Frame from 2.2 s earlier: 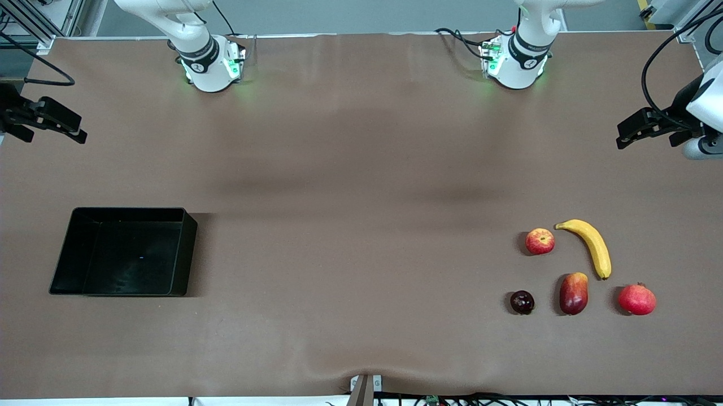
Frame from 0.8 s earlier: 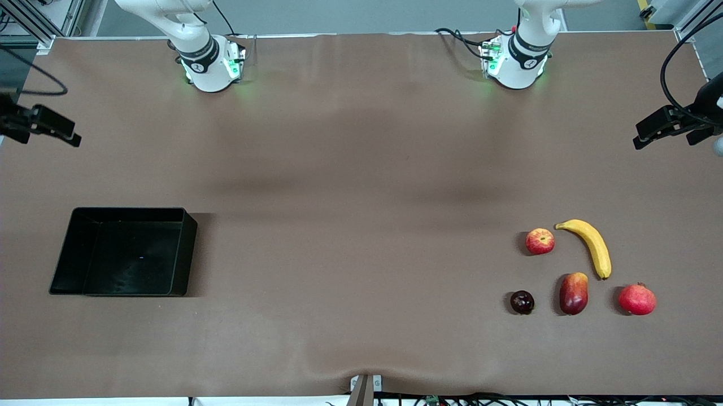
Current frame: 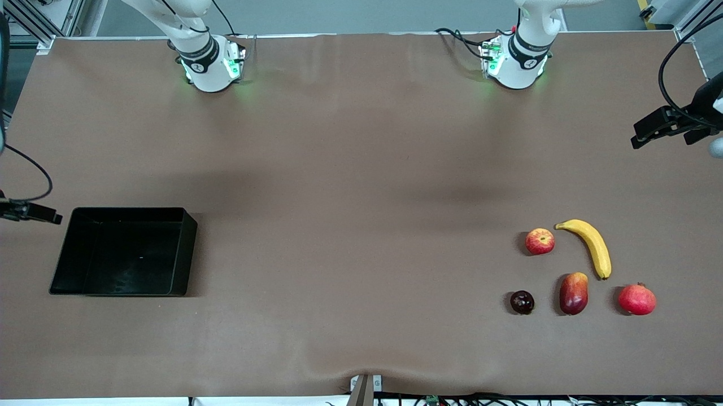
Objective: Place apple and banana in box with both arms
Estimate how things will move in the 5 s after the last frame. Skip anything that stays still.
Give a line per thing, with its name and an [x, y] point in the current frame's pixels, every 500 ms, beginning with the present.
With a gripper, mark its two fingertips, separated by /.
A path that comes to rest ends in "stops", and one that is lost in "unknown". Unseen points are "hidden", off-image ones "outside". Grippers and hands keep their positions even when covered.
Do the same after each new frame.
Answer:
black box: [124, 251] [124, 251] [124, 251] [122, 251] [118, 251] [142, 250] [243, 247] [324, 230] [386, 213] [396, 219] [390, 224]
robot's right gripper: [20, 217]/[58, 221] [40, 241]/[73, 242] [62, 252]/[90, 252] [76, 253]/[80, 253] [76, 254]/[77, 254] [80, 259]/[81, 259] [180, 256]/[181, 256] [289, 221]/[290, 221] [328, 212]/[328, 212] [341, 217]/[342, 217] [336, 221]/[337, 221]

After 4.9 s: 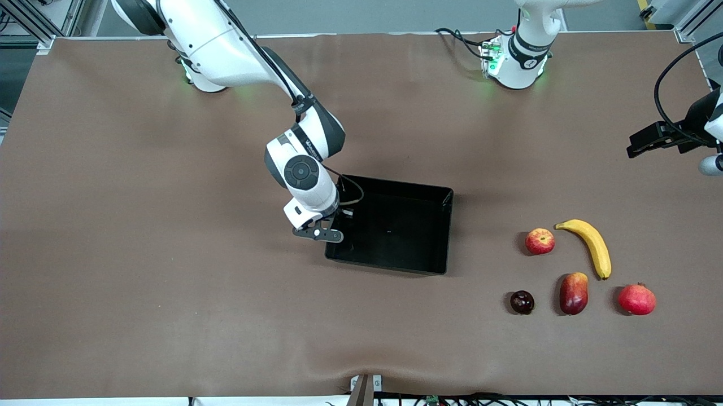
red-yellow apple: [540, 241] [540, 241] [540, 241] [540, 241] [540, 241] [540, 242] [541, 242] [541, 243] [519, 242] [467, 236] [413, 235]
robot's left gripper: [630, 154]/[677, 150] [604, 185]/[646, 182] [567, 222]/[603, 222] [548, 235]/[582, 234] [531, 244]/[562, 243] [525, 242]/[555, 242] [523, 241]/[552, 240] [526, 243]/[550, 242] [527, 242]/[553, 241] [454, 235]/[482, 232] [399, 236]/[425, 230]
robot's right gripper: [336, 220]/[337, 220] [328, 220]/[345, 223] [310, 219]/[342, 224] [233, 224]/[268, 229] [143, 210]/[182, 210] [57, 170]/[100, 168] [32, 137]/[79, 136] stops

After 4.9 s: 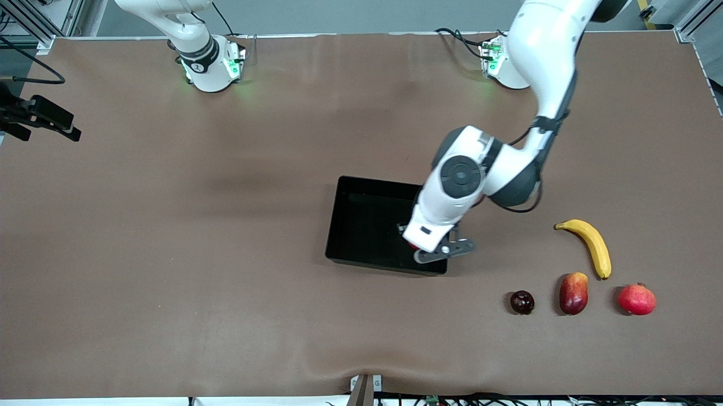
red-yellow apple: [418, 237] [384, 223] [371, 220] stops
robot's left gripper: [406, 238]/[433, 232] [366, 224]/[392, 219] [355, 221]/[379, 216] [353, 223]/[377, 219] [349, 224]/[379, 219] [413, 223]/[449, 211] [527, 227]/[564, 217] [573, 240]/[601, 223] [581, 238]/[602, 220] [585, 242]/[603, 222] [581, 243]/[598, 225]

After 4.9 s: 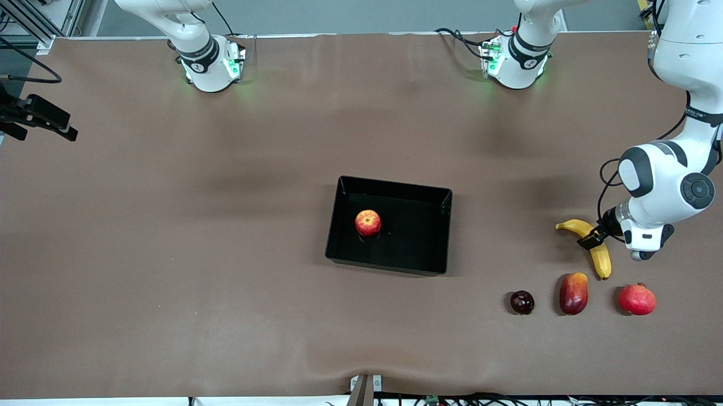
yellow banana: [591, 244] [591, 244] [589, 243] [575, 237] [562, 230] [473, 227] [425, 224] [413, 219] [414, 222] [410, 228] [408, 230]
robot's left gripper: [582, 243]/[599, 225] [581, 241]/[594, 226] [583, 240]/[591, 231] [595, 235]/[605, 226] [557, 223]/[570, 215] [464, 218]/[479, 213] [416, 215]/[430, 210] [406, 211]/[418, 203] [410, 214]/[422, 207] [405, 221]/[417, 215] [403, 223]/[417, 216]

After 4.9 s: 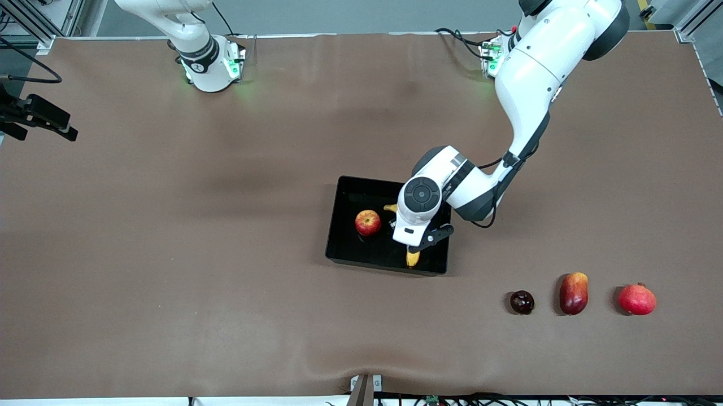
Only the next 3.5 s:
robot's left gripper: [404, 223]/[416, 216] [405, 236]/[433, 220] [464, 224]/[497, 203] [556, 201]/[597, 182] [613, 167]/[658, 152] [626, 146]/[672, 136] [607, 122]/[654, 118] [621, 120]/[668, 117]

